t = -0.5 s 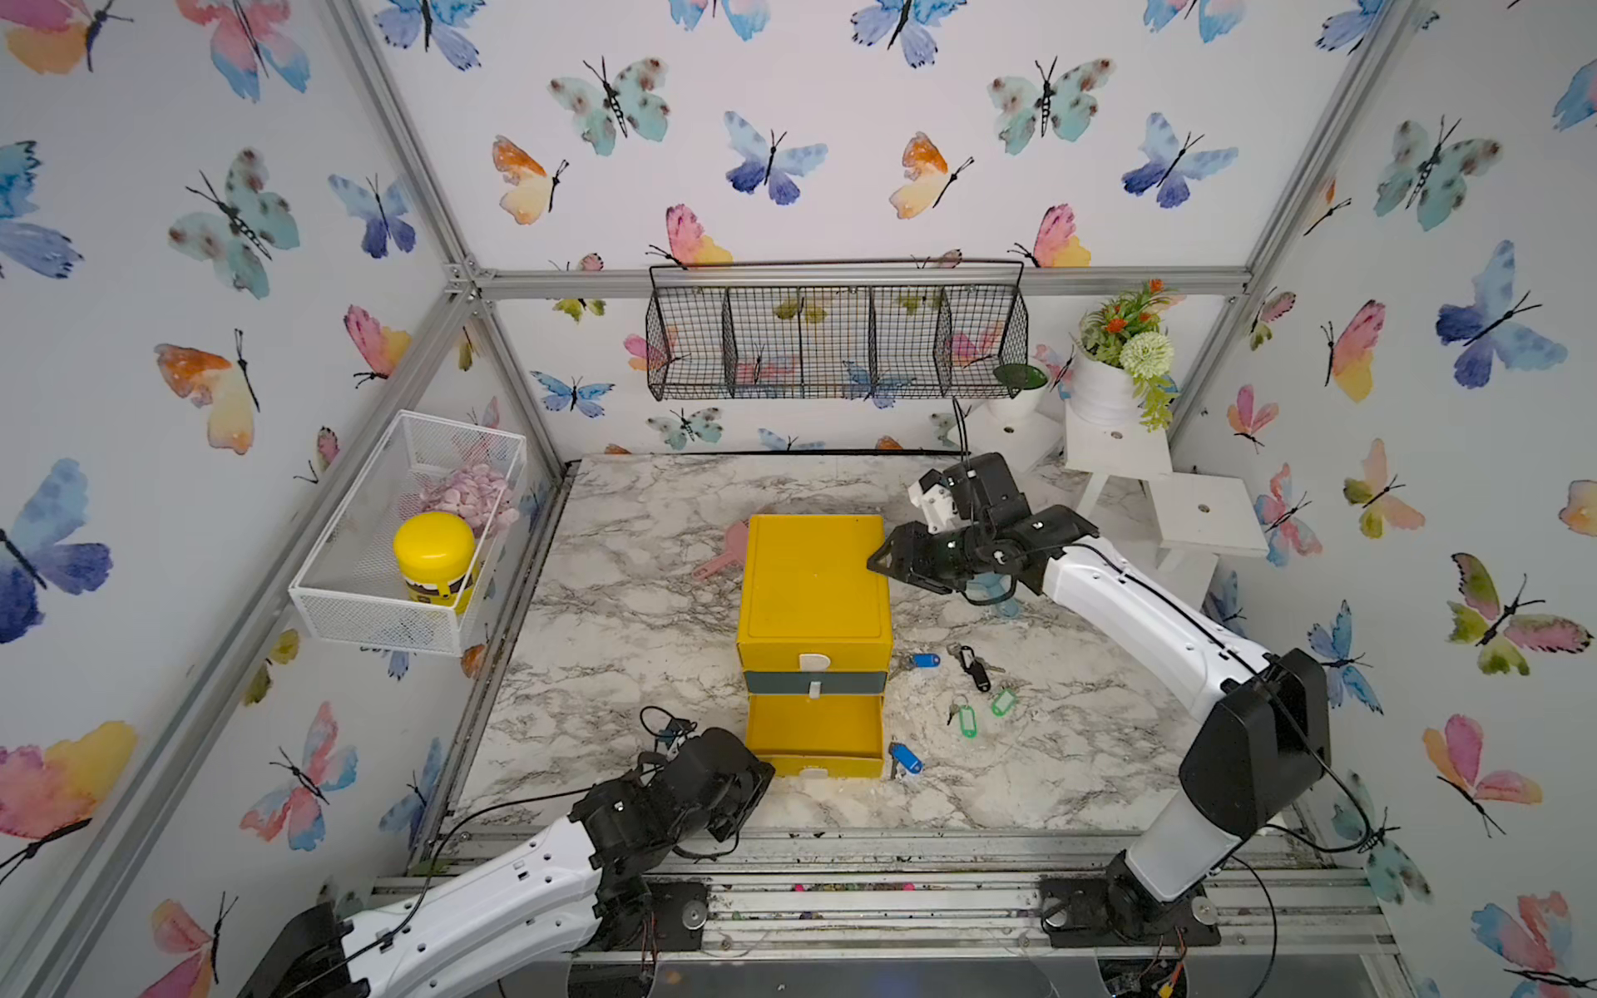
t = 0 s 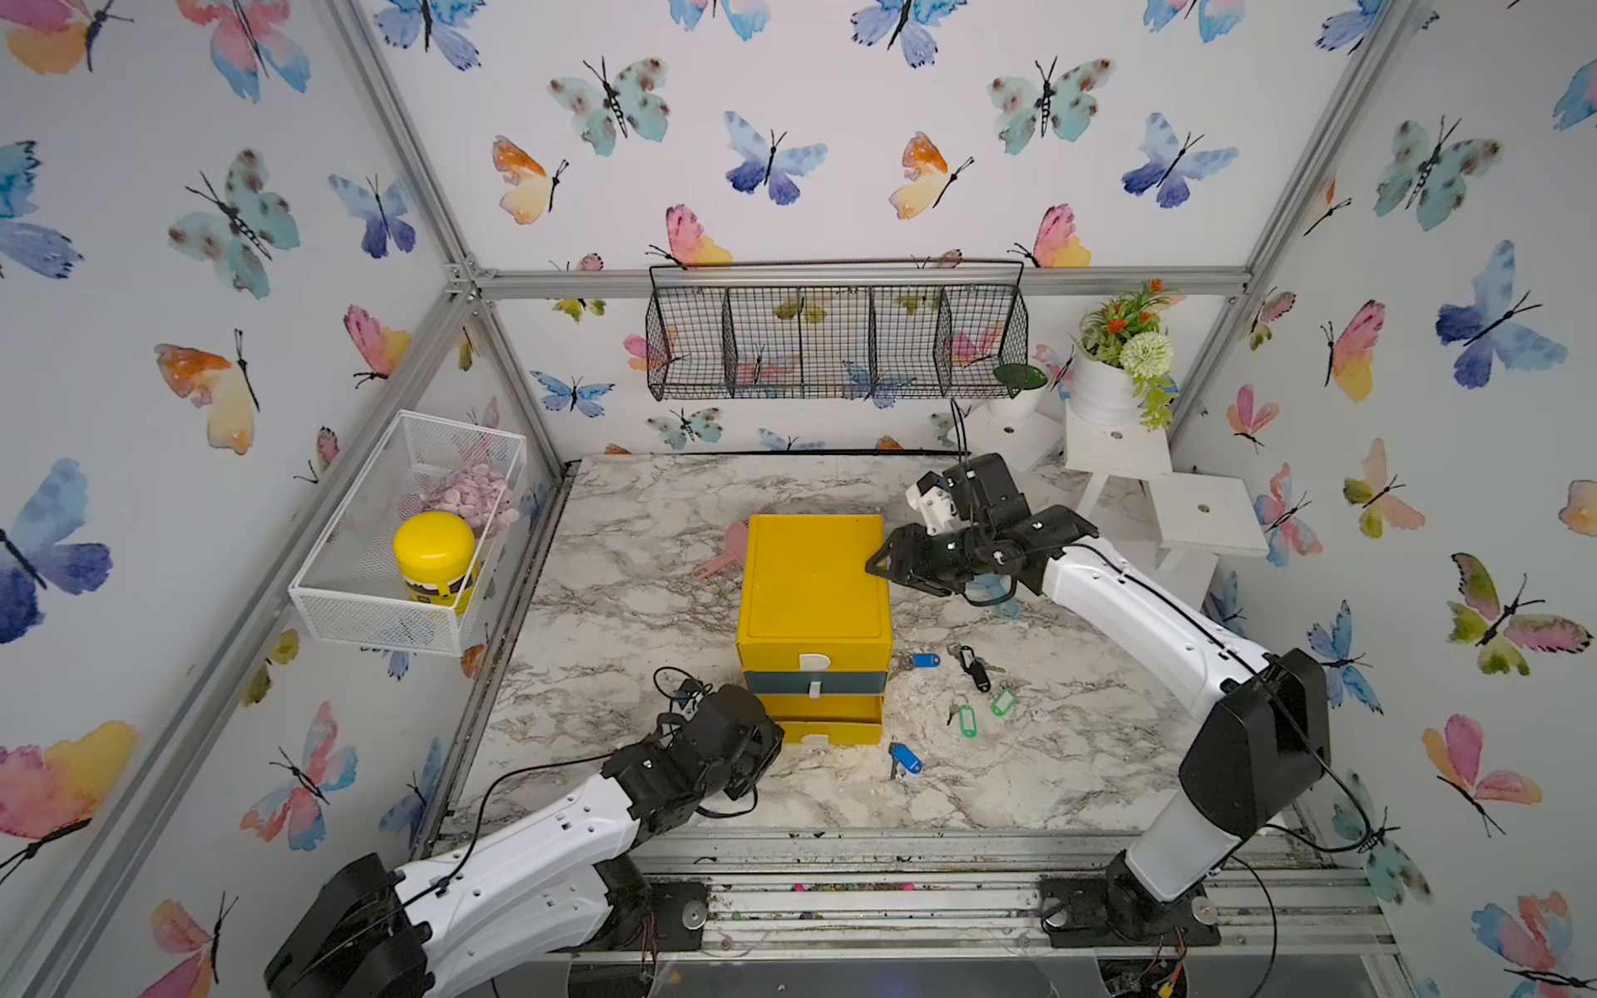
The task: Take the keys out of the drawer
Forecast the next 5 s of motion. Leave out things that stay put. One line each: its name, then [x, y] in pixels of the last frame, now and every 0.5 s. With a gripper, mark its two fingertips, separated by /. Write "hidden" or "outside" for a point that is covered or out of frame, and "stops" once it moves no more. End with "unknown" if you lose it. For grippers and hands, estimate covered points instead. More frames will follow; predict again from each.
robot's left gripper: [776, 732]/[777, 730] [784, 711]/[785, 710] [772, 705]/[773, 704] [772, 707]/[773, 705] [758, 712]/[762, 694] [681, 638]/[690, 616] [584, 578]/[617, 554] [573, 637]/[613, 624] [595, 645]/[633, 635] [661, 614]/[698, 619] [658, 614]/[697, 620]
robot's right gripper: [866, 569]/[890, 578] [865, 571]/[890, 580] [864, 574]/[887, 584] [863, 573]/[886, 584] [865, 560]/[889, 570] [886, 505]/[914, 514] [1036, 500]/[1068, 511] [1041, 590]/[1077, 590] [1041, 601]/[1078, 600] [1033, 607]/[1093, 605] [1034, 605]/[1093, 603]

